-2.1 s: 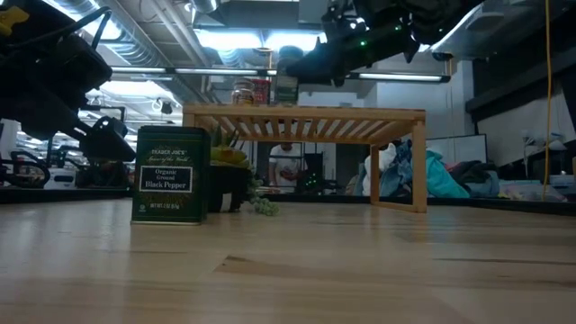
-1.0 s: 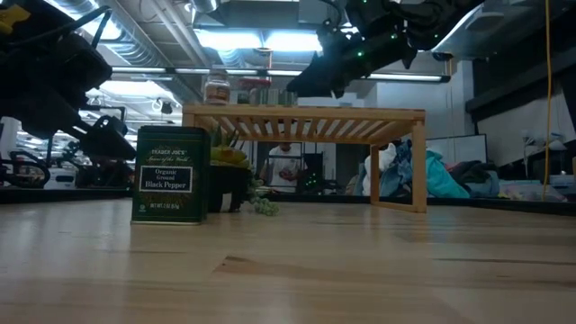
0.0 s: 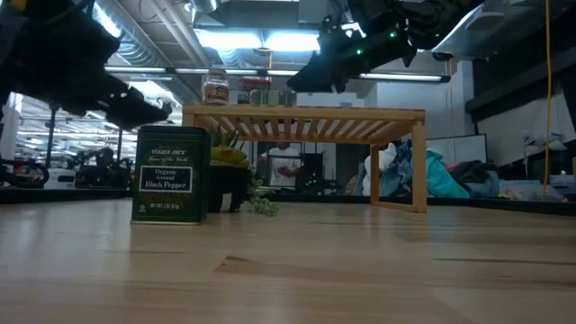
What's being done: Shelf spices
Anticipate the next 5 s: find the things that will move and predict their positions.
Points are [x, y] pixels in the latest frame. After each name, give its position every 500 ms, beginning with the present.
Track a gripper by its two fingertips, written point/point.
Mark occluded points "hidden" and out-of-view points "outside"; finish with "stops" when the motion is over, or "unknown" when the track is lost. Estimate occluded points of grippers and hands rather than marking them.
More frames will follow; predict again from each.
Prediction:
robot's left gripper: [167, 117]/[129, 93] [190, 87]/[164, 65] [195, 88]/[173, 67] [204, 84]/[180, 60] [228, 92]/[210, 73] [225, 101]/[215, 85] [224, 100]/[216, 84] [228, 90]/[214, 70] [229, 84]/[209, 62] [228, 84]/[205, 62] [227, 86]/[204, 67]
robot's right gripper: [288, 84]/[293, 90] [287, 70]/[293, 76] [285, 61]/[289, 68] [285, 60]/[289, 68] [285, 60]/[288, 68] [284, 63]/[287, 71] [284, 72]/[290, 76] [289, 83]/[295, 87] [290, 88]/[297, 90] [291, 78]/[296, 82] [293, 55]/[297, 61]

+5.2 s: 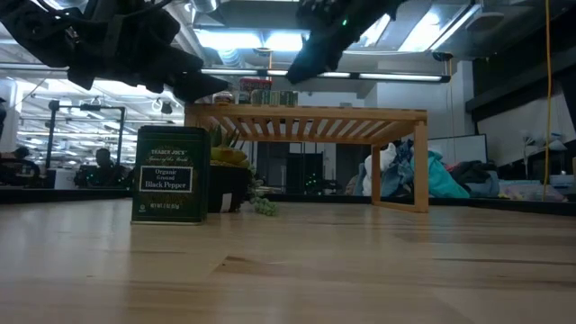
green-capped spice bottle: [269, 97] [270, 98] [271, 98] [280, 85] [254, 94] [247, 96] stops
small spice jar with orange label: [223, 95] [223, 95] [223, 95] [213, 95] [206, 95] [204, 95] [194, 94] stops
robot's left gripper: [227, 86]/[204, 67] [226, 89]/[202, 71] [227, 89]/[202, 71] [227, 89]/[202, 71] [227, 89]/[202, 71] [227, 88]/[202, 70] [204, 68]/[172, 41] [168, 70]/[157, 58] [157, 86]/[162, 87] [170, 98]/[173, 96] [175, 101]/[177, 100]
robot's right gripper: [287, 77]/[291, 81] [288, 92]/[292, 94] [291, 93]/[295, 98] [305, 109]/[308, 113] [306, 111]/[309, 116] [302, 111]/[306, 114] stops

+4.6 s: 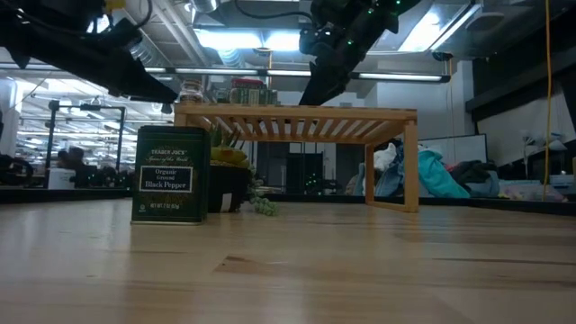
small spice jar with orange label: [192, 94] [192, 94] [192, 94] [192, 94] [192, 94] [193, 94] [204, 95] stops
robot's left gripper: [173, 101]/[176, 100] [175, 101]/[177, 100] [174, 102]/[177, 100] [175, 101]/[176, 102] [174, 101]/[175, 101] [179, 97]/[179, 97] [193, 110]/[193, 110] stops
robot's right gripper: [300, 108]/[303, 111] [300, 108]/[303, 111] [300, 108]/[303, 111] [300, 108]/[303, 111] [300, 108]/[303, 111] [300, 108]/[303, 111] [295, 104]/[299, 107] [283, 92]/[287, 94] [275, 82]/[279, 84] [275, 80]/[275, 80] [266, 94]/[266, 94]

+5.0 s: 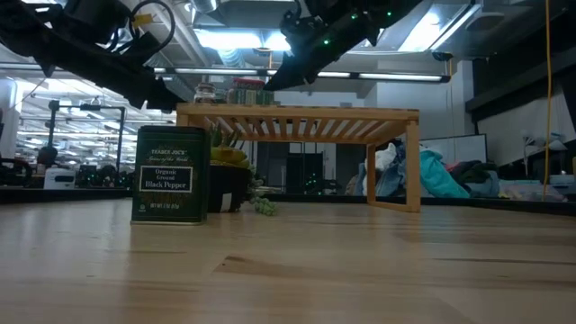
green-capped spice bottle: [245, 96] [246, 96] [251, 95] [241, 94] [230, 92] stops
red spice tin: [249, 94] [249, 94] [249, 94] [243, 94] [238, 95] stops
slatted wooden shelf: [298, 157] [298, 157] [298, 157] [291, 157] [284, 157] stops
robot's left gripper: [190, 110]/[190, 110] [190, 110]/[190, 110] [190, 110]/[190, 110] [190, 110]/[190, 110] [191, 109]/[191, 109] [191, 109]/[191, 109] [191, 109]/[191, 109] [183, 93]/[183, 93] [163, 92]/[163, 92] [122, 69]/[115, 60] [78, 130]/[64, 115]
robot's right gripper: [266, 94]/[266, 94] [269, 99]/[269, 99] [273, 104]/[273, 104] [286, 114]/[286, 114] [285, 113]/[285, 114] [274, 91]/[274, 91] [265, 79]/[266, 79] [266, 80]/[266, 80] [270, 89]/[270, 89] [264, 69]/[263, 74] [255, 58]/[256, 71]

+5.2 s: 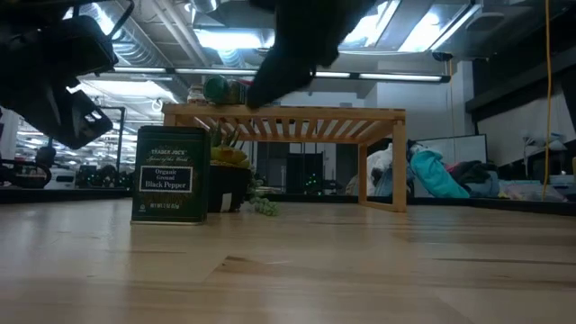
green black pepper tin: [171, 175] [171, 175] [167, 175] [167, 175] [162, 175] [168, 162] [195, 117] [254, 58] [302, 3] [311, 47] [319, 83]
robot's left gripper: [72, 141]/[58, 130] [54, 147]/[36, 137] [73, 145]/[57, 137] [104, 177]/[89, 171] [124, 183]/[111, 179] [119, 193]/[106, 191] [128, 198]/[117, 198] [124, 203]/[116, 205] [126, 202]/[118, 204] [131, 197]/[124, 199] [172, 138]/[171, 138]
robot's right gripper: [250, 96]/[251, 105] [218, 142]/[224, 148] [200, 151]/[210, 154] [180, 146]/[193, 150] [169, 176]/[184, 177] [170, 175]/[180, 175] [198, 118]/[206, 121] [260, 59]/[266, 58] [305, 1]/[308, 3] [314, 42]/[315, 46] [322, 81]/[322, 84]

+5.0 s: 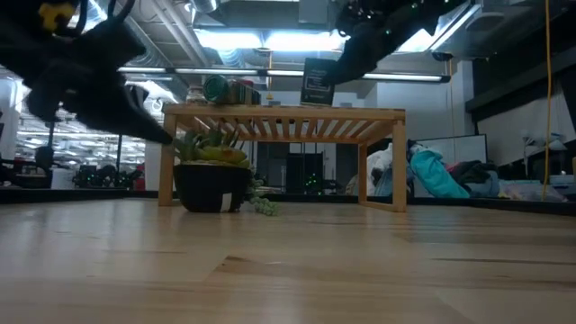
green black pepper tin: [319, 83] [325, 86] [325, 89] [325, 94] [326, 95] [326, 95] [326, 95] [325, 96] [318, 97] stops
robot's left gripper: [170, 142]/[169, 143] [164, 97]/[164, 97] [147, 79]/[147, 79] stops
robot's right gripper: [322, 81]/[321, 84] [328, 85]/[328, 88] [329, 97]/[329, 99] [327, 98]/[327, 99] [328, 100]/[329, 101] [328, 100]/[329, 101] [328, 100]/[329, 101] [328, 100]/[329, 102] [327, 100]/[330, 104] [329, 78]/[331, 83] [324, 22]/[326, 38]

